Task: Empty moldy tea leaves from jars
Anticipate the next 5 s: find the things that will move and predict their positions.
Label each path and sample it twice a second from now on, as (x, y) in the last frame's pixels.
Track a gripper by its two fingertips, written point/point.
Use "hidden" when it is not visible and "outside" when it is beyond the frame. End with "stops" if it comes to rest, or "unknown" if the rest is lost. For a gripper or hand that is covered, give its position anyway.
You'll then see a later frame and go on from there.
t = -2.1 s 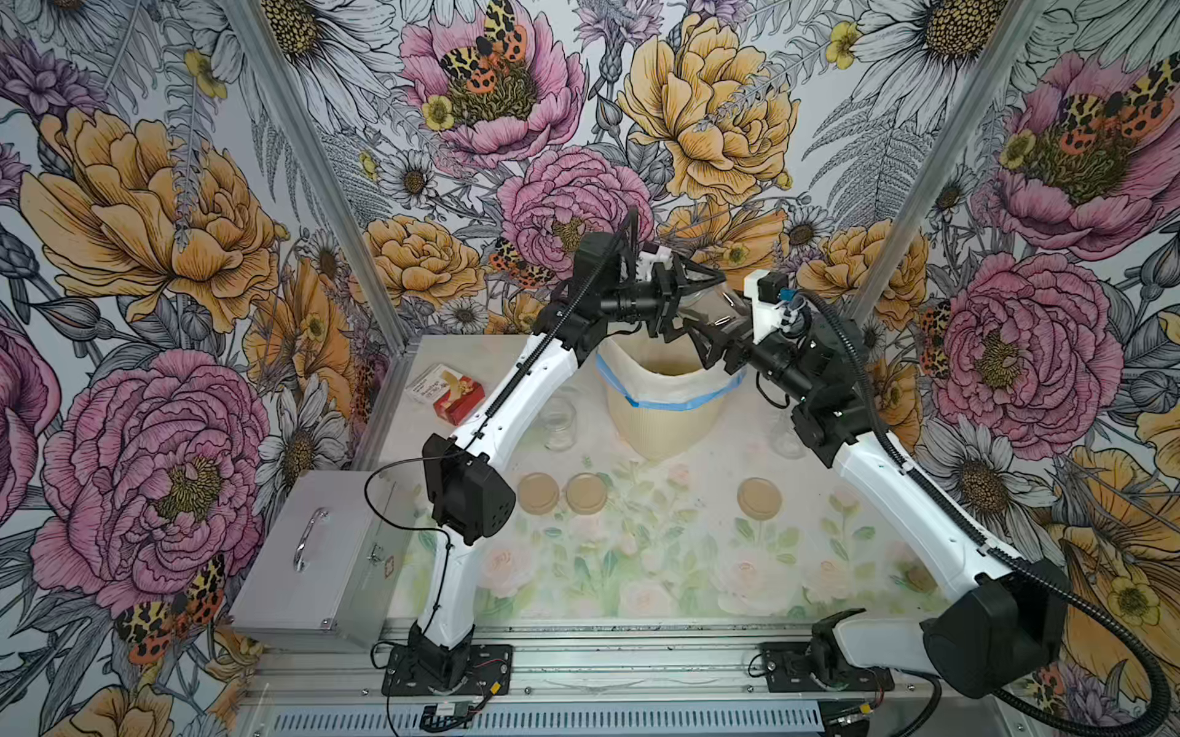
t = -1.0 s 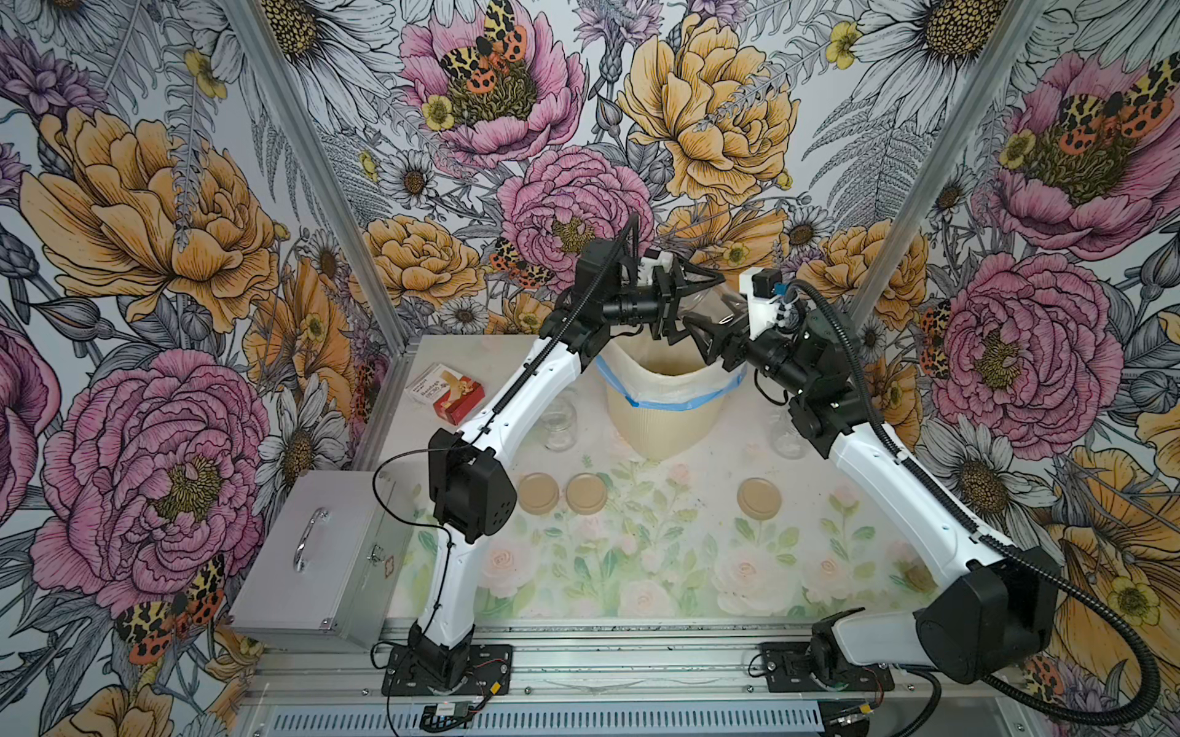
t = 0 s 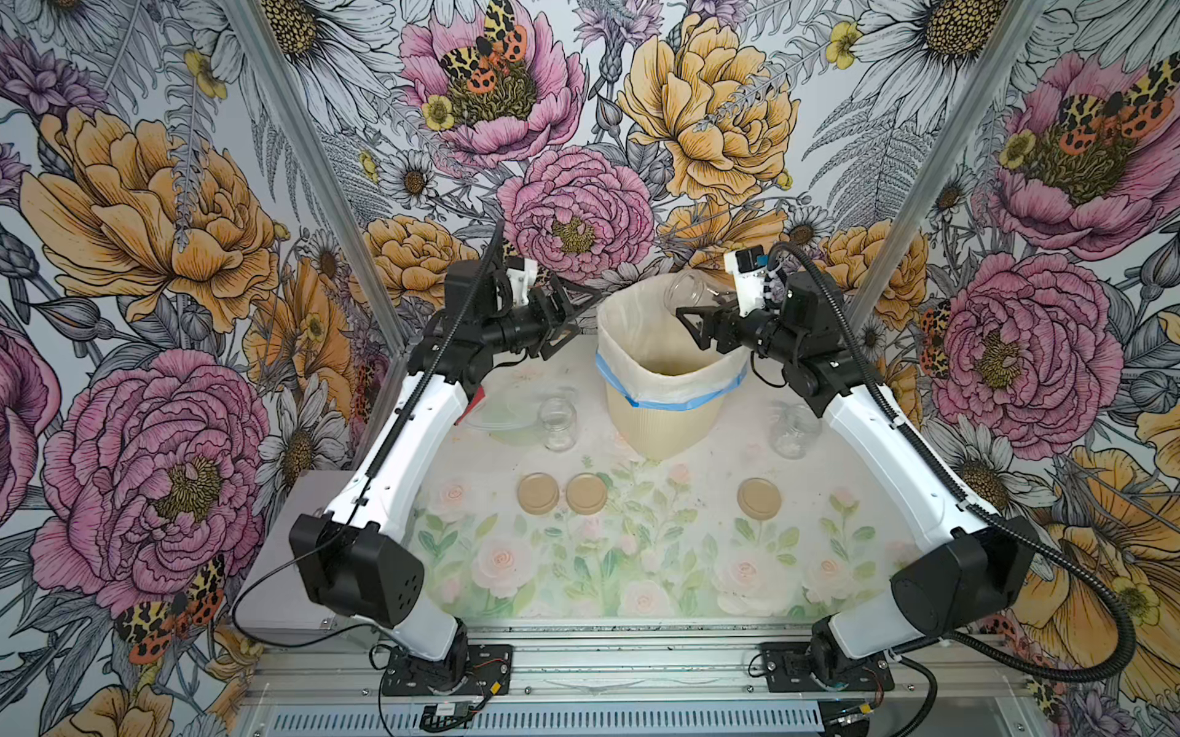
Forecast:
clear glass jar: (691, 302) (684, 315) (681, 335) (680, 346) (688, 319) (699, 310) stops
robot's left gripper: (580, 328)/(601, 296) (533, 422)/(566, 406) (520, 430)/(554, 413) (522, 426)/(557, 410) (565, 339)/(609, 358) (637, 299)/(670, 342) (642, 297)/(673, 343) (633, 292)/(665, 339) (654, 285)/(680, 336) (681, 292)/(701, 343) (687, 291)/(706, 343)
robot's right gripper: (680, 310)/(713, 297) (670, 322)/(705, 319) (659, 367)/(696, 360) (661, 353)/(698, 344) (674, 309)/(715, 300) (687, 304)/(728, 296) (678, 302)/(717, 297) (677, 305)/(717, 299) (675, 304)/(711, 305) (683, 314)/(718, 319) (680, 317)/(714, 322)

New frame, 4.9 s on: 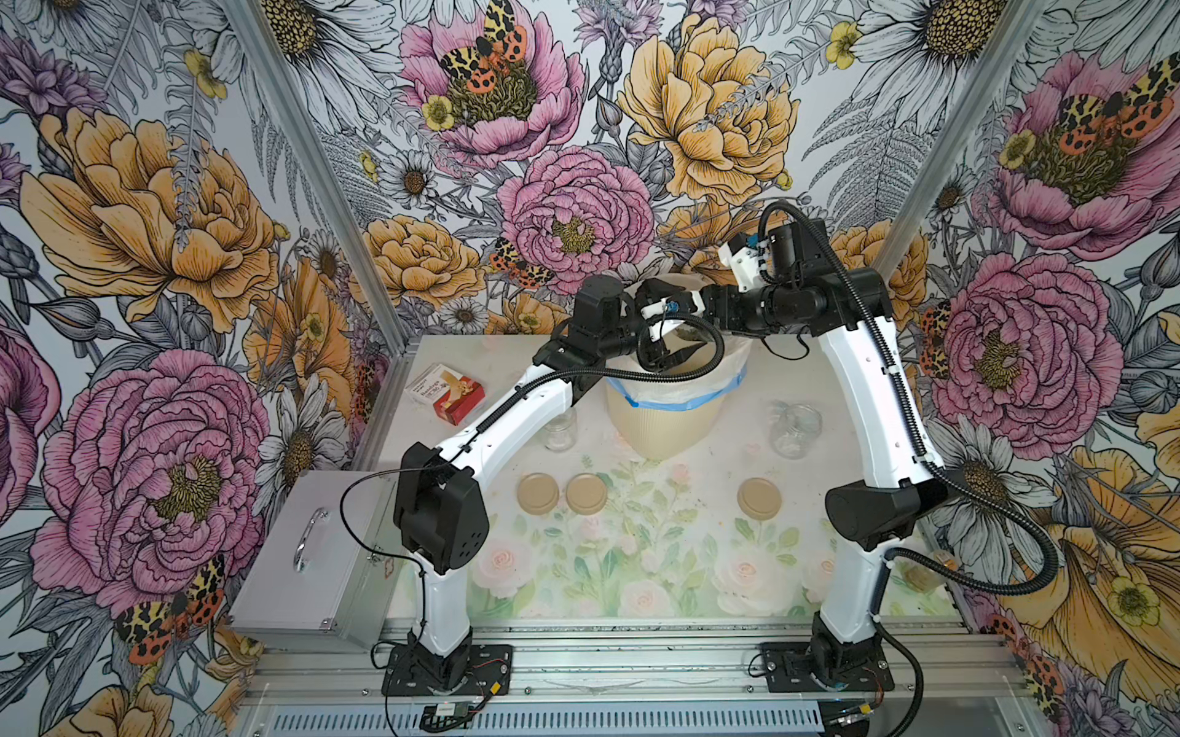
clear glass jar: (697, 315) (697, 315) (697, 315) (697, 315) (699, 315) (699, 313) (704, 304) (708, 289) (693, 280) (660, 269) (658, 273)
robot's left gripper: (685, 291)/(705, 343) (689, 293)/(711, 344) (693, 296)/(712, 347) (700, 295)/(715, 350) (707, 297)/(720, 347) (707, 296)/(720, 346) (704, 288)/(720, 337) (693, 274)/(712, 321) (684, 270)/(710, 308) (655, 272)/(683, 278) (656, 282)/(679, 275)
robot's right gripper: (681, 317)/(715, 322) (681, 319)/(715, 324) (681, 322)/(715, 328) (677, 325)/(709, 332) (680, 324)/(712, 332) (681, 324)/(712, 331) (682, 322)/(717, 331) (681, 323)/(718, 331) (695, 301)/(733, 306) (700, 301)/(740, 305) (701, 294)/(743, 298)

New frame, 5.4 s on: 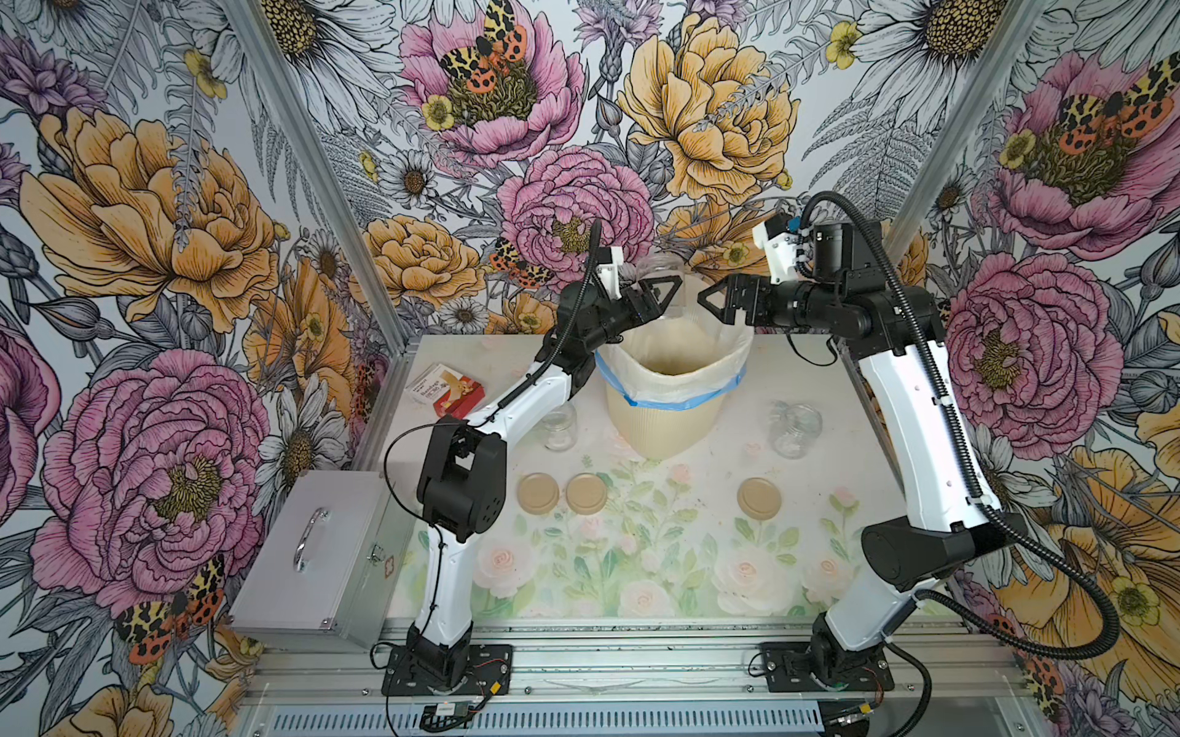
clear glass jar: (656, 276) (675, 279) (693, 282) (696, 291) (697, 295) (697, 295) (698, 296) (699, 299) (697, 303) (678, 319) (675, 322)
robot's left gripper: (659, 289)/(680, 280) (673, 266)/(700, 291) (685, 273)/(711, 305) (682, 291)/(708, 321) (683, 284)/(709, 316) (683, 288)/(709, 319) (687, 286)/(714, 317) (687, 287)/(714, 317) (633, 275)/(668, 310) (527, 347)/(572, 372) (495, 349)/(540, 365)
robot's right gripper: (700, 298)/(742, 301) (711, 293)/(755, 296) (717, 290)/(761, 293) (715, 275)/(760, 282) (703, 273)/(745, 279) (670, 288)/(711, 292) (663, 290)/(703, 294) (665, 291)/(701, 294) (682, 279)/(719, 288) (659, 304)/(703, 290) (650, 318)/(684, 293)

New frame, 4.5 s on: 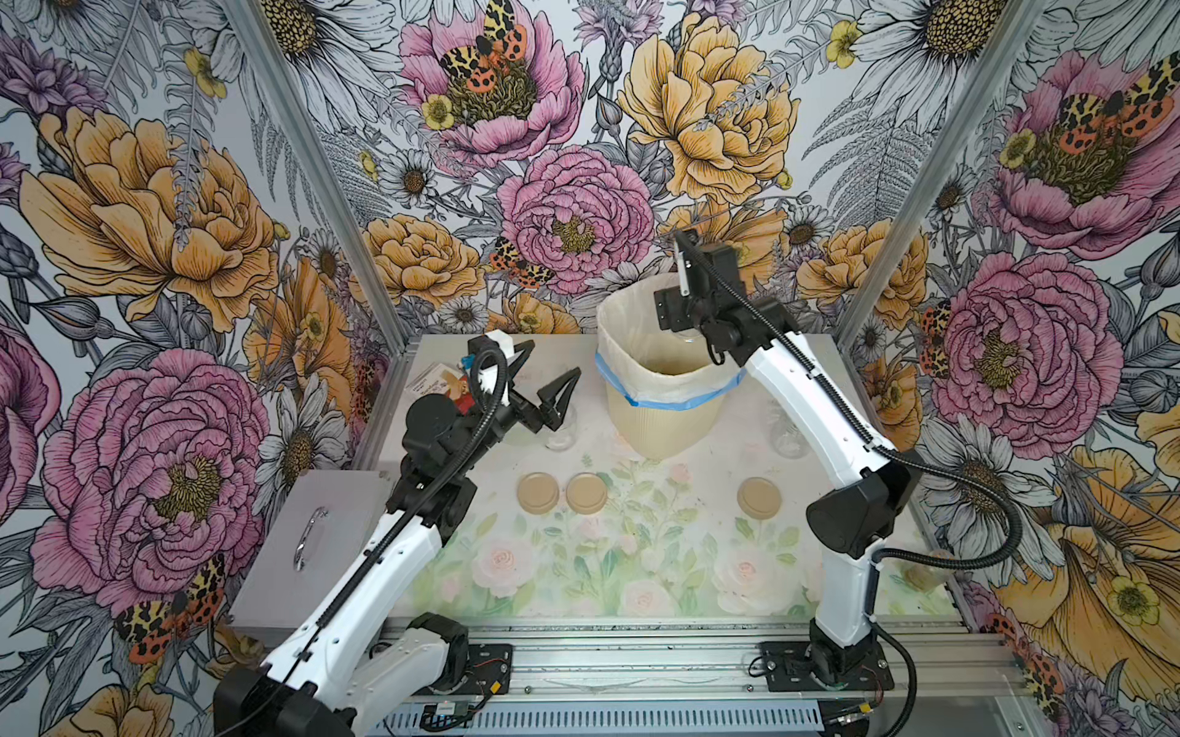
clear glass jar: (678, 319) (675, 322) (678, 320) (684, 313) (689, 306) (692, 305) (695, 305) (672, 329) (704, 303) (719, 294) (736, 315)
robot's left gripper: (533, 344)/(577, 370) (494, 349)/(540, 366) (497, 345)/(542, 360) (507, 341)/(549, 353) (540, 331)/(578, 345) (520, 332)/(562, 348) (512, 345)/(554, 360) (511, 346)/(551, 358) (534, 321)/(573, 336) (608, 286)/(641, 314) (669, 290)/(692, 330)
robot's right gripper: (663, 300)/(708, 288) (649, 320)/(683, 295) (651, 311)/(687, 289) (660, 300)/(705, 292) (680, 272)/(714, 293) (699, 266)/(729, 293) (699, 269)/(722, 298) (653, 306)/(699, 299) (694, 272)/(734, 286) (718, 257)/(731, 294) (738, 280)/(740, 322)

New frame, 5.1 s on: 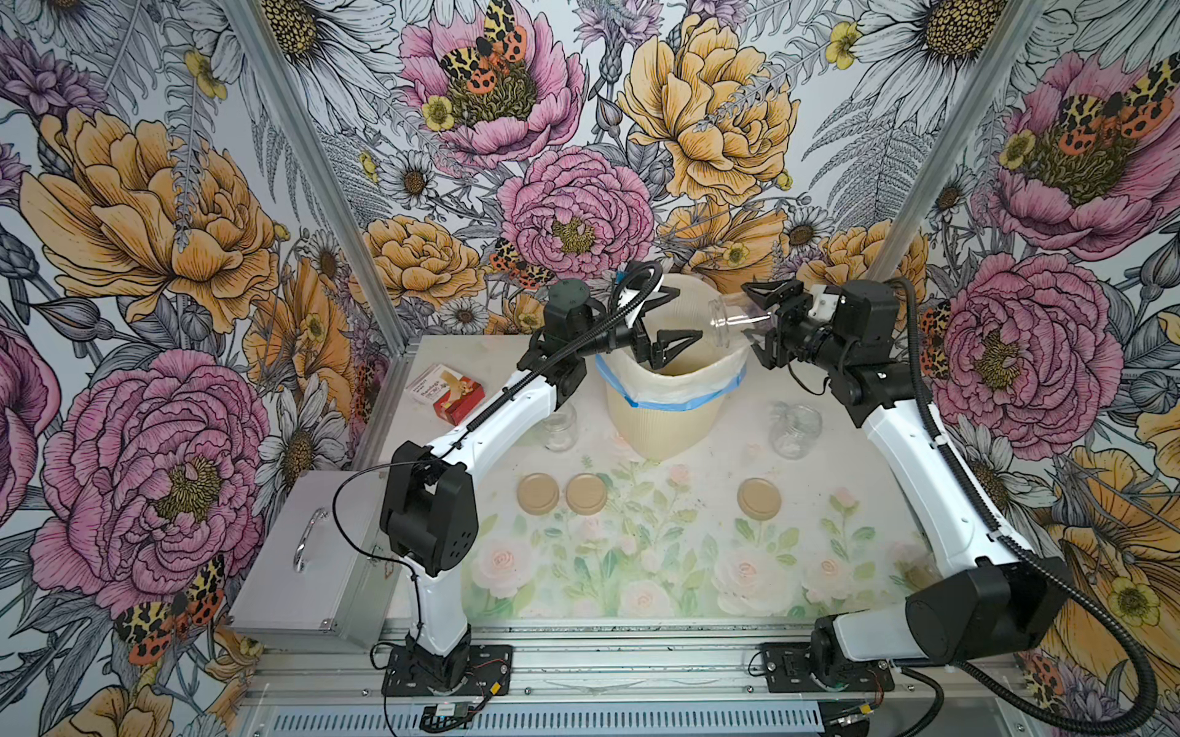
clear glass jar: (739, 321) (752, 330) (755, 333) (759, 334) (761, 335) (763, 335) (762, 332) (743, 315) (679, 297) (573, 341) (503, 389)
robot's left gripper: (679, 293)/(701, 333) (714, 308)/(730, 352) (734, 317)/(745, 362) (757, 316)/(768, 363) (762, 315)/(774, 361) (771, 318)/(781, 360) (771, 317)/(782, 357) (745, 298)/(759, 334) (666, 281)/(688, 311) (536, 319)/(570, 345) (471, 391)/(513, 396)
robot's right gripper: (746, 285)/(746, 328) (765, 299)/(757, 342) (765, 303)/(756, 346) (766, 306)/(757, 349) (769, 306)/(759, 349) (773, 306)/(763, 349) (774, 305)/(763, 348) (776, 300)/(762, 349) (771, 309)/(763, 356) (764, 318)/(760, 363) (755, 323)/(756, 366)

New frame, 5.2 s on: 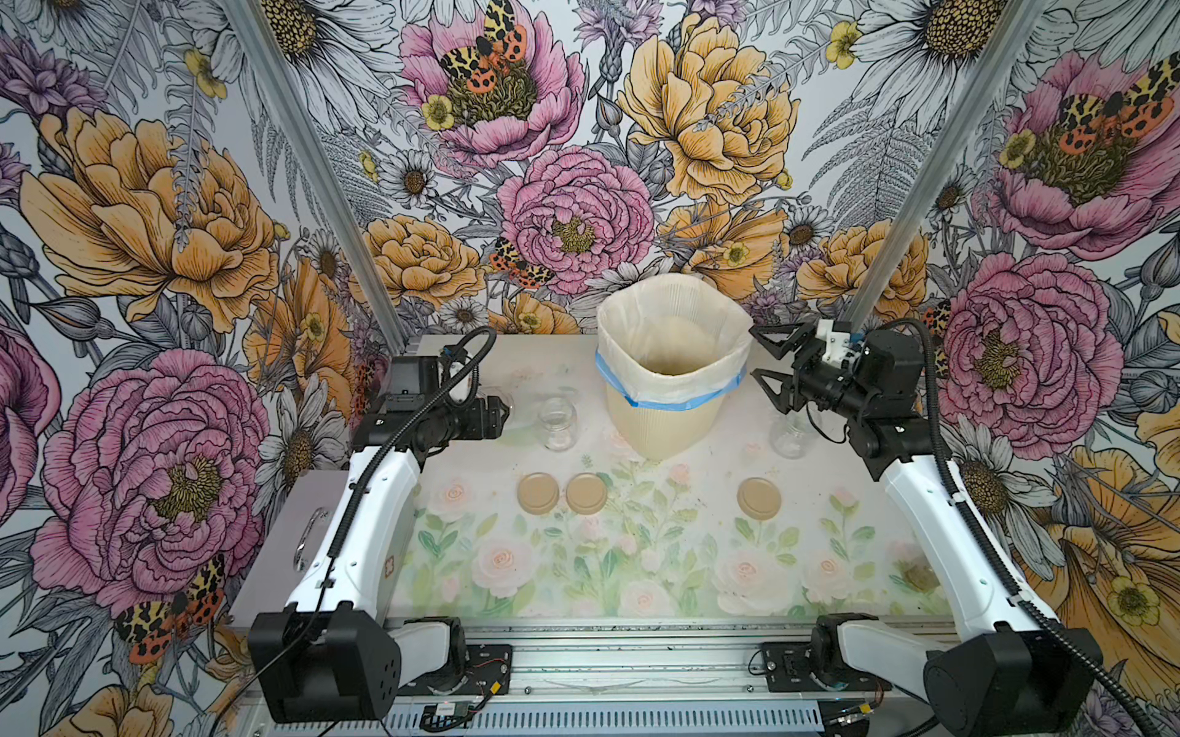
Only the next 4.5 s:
clear glass jar: (487, 409) (492, 419) (499, 427) stops
robot's left gripper: (464, 413)/(506, 412) (473, 418)/(514, 417) (480, 431)/(519, 430) (482, 438)/(521, 437) (461, 391)/(509, 387) (458, 429)/(506, 426) (443, 439)/(490, 435) stops
robot's right gripper: (752, 329)/(754, 371) (751, 335)/(753, 376) (750, 342)/(753, 383) (757, 345)/(758, 386) (792, 351)/(818, 383) (805, 422)/(861, 432) (797, 448)/(853, 455) (801, 445)/(855, 456) (785, 451)/(835, 462) (768, 419)/(816, 423)

